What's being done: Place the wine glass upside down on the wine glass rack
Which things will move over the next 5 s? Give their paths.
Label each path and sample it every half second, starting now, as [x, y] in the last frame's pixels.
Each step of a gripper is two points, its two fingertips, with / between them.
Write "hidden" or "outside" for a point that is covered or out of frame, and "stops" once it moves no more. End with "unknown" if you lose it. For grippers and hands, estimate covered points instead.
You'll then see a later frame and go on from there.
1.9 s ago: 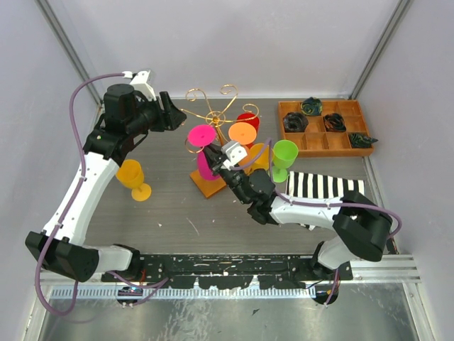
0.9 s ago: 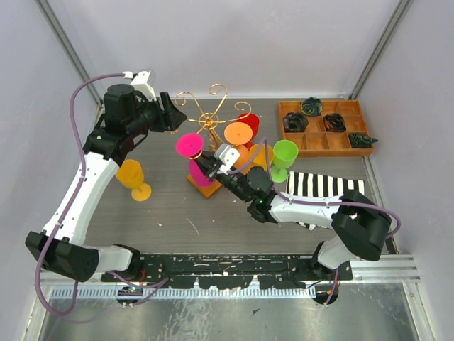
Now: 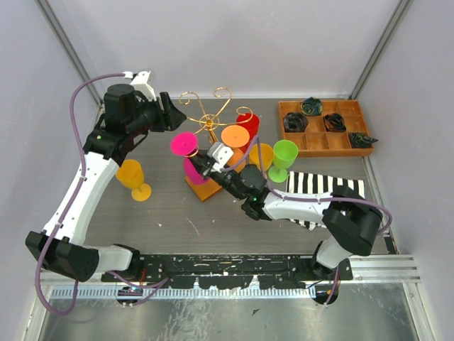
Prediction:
pink plastic wine glass: [192, 159] [189, 161] [195, 162] [196, 159] [196, 167] stops
robot's left gripper: [171, 116]/[185, 116] [171, 116]/[185, 116] [172, 116]/[185, 116] [172, 116]/[185, 116] [172, 116]/[186, 116] [169, 114]/[188, 114] [150, 111]/[173, 112] [128, 153]/[153, 152] [125, 169]/[149, 167] [126, 178]/[150, 176] [130, 187]/[153, 185]
robot's right gripper: [185, 150]/[187, 148] [184, 153]/[186, 151] [192, 152]/[194, 150] [191, 153]/[201, 145] [192, 160]/[206, 145] [204, 176]/[218, 159] [219, 189]/[232, 172] [234, 196]/[248, 185] [244, 203]/[266, 197] [257, 148]/[283, 147] [208, 116]/[226, 111]

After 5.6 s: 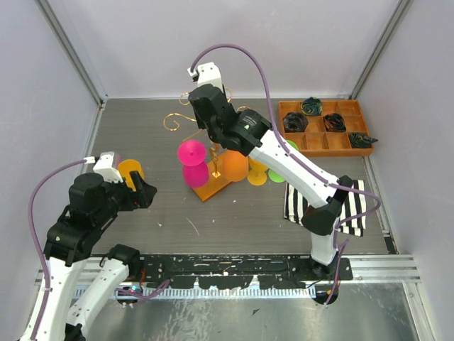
pink plastic wine glass: [194, 165] [194, 165] [194, 165] [199, 167] [211, 167] [220, 165] [225, 163] [228, 160] stops
orange plastic wine glass: [235, 153] [235, 153] [235, 153] [240, 151] [245, 143] [244, 134] [239, 128] [235, 122] stops
robot's left gripper: [133, 189]/[155, 188] [133, 189]/[156, 187] [134, 188]/[156, 187] [134, 188]/[156, 187] [135, 188]/[157, 187] [133, 188]/[155, 187] [132, 189]/[154, 188] [132, 187]/[154, 187] [132, 188]/[154, 188] [127, 188]/[150, 186] [121, 189]/[145, 186]
robot's right gripper: [204, 112]/[216, 108] [203, 112]/[212, 110] [206, 116]/[210, 115] [207, 116]/[209, 115] [208, 116]/[210, 115] [200, 118]/[201, 116] [198, 118]/[198, 116] [197, 119]/[198, 115] [198, 119]/[201, 106] [224, 107]/[238, 89] [262, 145]/[281, 136]

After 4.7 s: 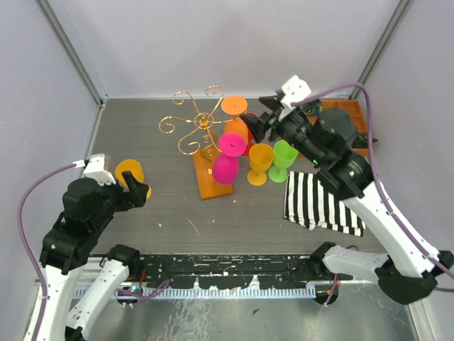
robot's right gripper: [243, 114]/[260, 98] [271, 158]/[290, 151] [264, 189]/[280, 184] [254, 187]/[270, 182] [251, 181]/[265, 177] [249, 179]/[262, 176] [249, 178]/[259, 175] [248, 176]/[259, 174] [251, 174]/[257, 173] [253, 175]/[253, 175] [253, 178]/[259, 176]

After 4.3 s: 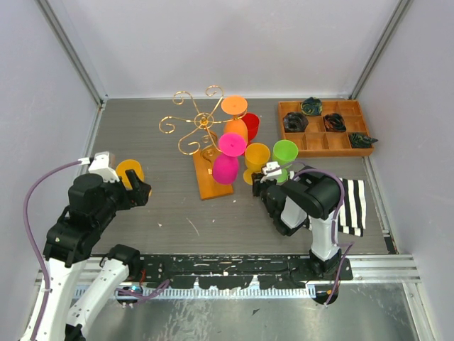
yellow plastic wine glass: [256, 163] [256, 163] [255, 163] [255, 161] [254, 158] [255, 156] [257, 160] [266, 168] [275, 164] [276, 168] [261, 181]
robot's left gripper: [126, 188]/[149, 185] [126, 188]/[149, 185] [125, 188]/[148, 185] [125, 188]/[148, 185] [125, 188]/[148, 185] [125, 188]/[148, 185] [125, 188]/[148, 185] [124, 188]/[148, 185] [123, 187]/[147, 187] [119, 182]/[143, 184] [127, 180]/[148, 182]
robot's right gripper: [253, 174]/[255, 173] [255, 177]/[255, 177] [249, 175]/[262, 173] [245, 170]/[259, 167] [243, 166]/[255, 164] [249, 165]/[252, 164] [250, 169]/[253, 168] [259, 179]/[262, 178] [266, 175]/[269, 175] [264, 182]/[267, 181] [255, 191]/[258, 190]

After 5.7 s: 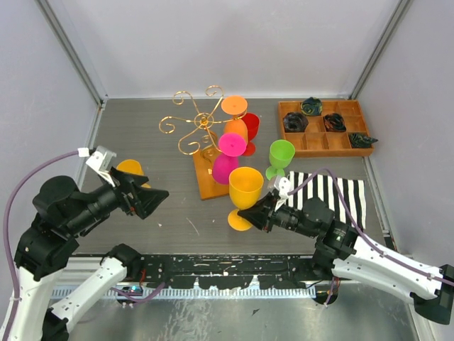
yellow plastic wine glass: [245, 196] [252, 192] [257, 190] [264, 184] [268, 193] [272, 202] [273, 206] [269, 207] [242, 199] [207, 193] [200, 199]
robot's left gripper: [150, 179]/[169, 191] [172, 173]/[188, 184] [206, 197]/[222, 217] [215, 195]/[232, 212] [219, 187]/[233, 197] [227, 183]/[235, 189] [240, 189]/[243, 191] [238, 189]/[238, 189] [211, 180]/[211, 180] [168, 177]/[168, 177] [163, 180]/[163, 180]
robot's right gripper: [238, 211]/[240, 208] [243, 206]/[244, 203] [245, 204]/[247, 201] [247, 198]/[249, 194] [244, 183]/[246, 178] [245, 191]/[246, 186] [245, 195]/[246, 190] [242, 200]/[246, 185] [246, 208]/[256, 184] [263, 203]/[279, 191] [261, 213]/[286, 208]

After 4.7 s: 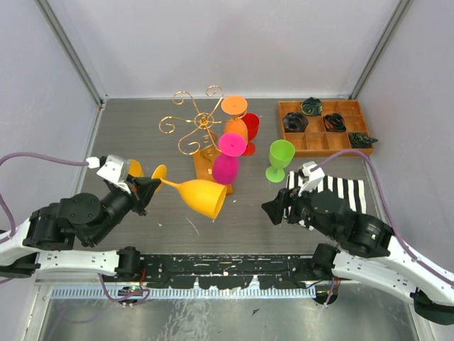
yellow plastic wine glass: [194, 193] [205, 204] [216, 215] [223, 220] [230, 225] [234, 226] [237, 225] [239, 225] [242, 226] [246, 228] [248, 230]
robot's left gripper: [159, 179]/[159, 179] [173, 183]/[173, 183] [193, 191]/[193, 191] [206, 195]/[206, 195] [211, 196]/[211, 196] [215, 196]/[215, 196] [215, 195]/[215, 195] [209, 189]/[214, 196] [189, 174]/[204, 188] [174, 138]/[193, 150] [192, 116]/[208, 131]
robot's right gripper: [262, 205]/[282, 198] [260, 210]/[286, 204] [243, 207]/[261, 193] [218, 214]/[226, 204] [215, 213]/[221, 206] [213, 208]/[215, 207] [216, 206]/[218, 204] [217, 204]/[219, 203] [224, 207]/[226, 206] [230, 210]/[232, 208] [233, 213]/[235, 211]

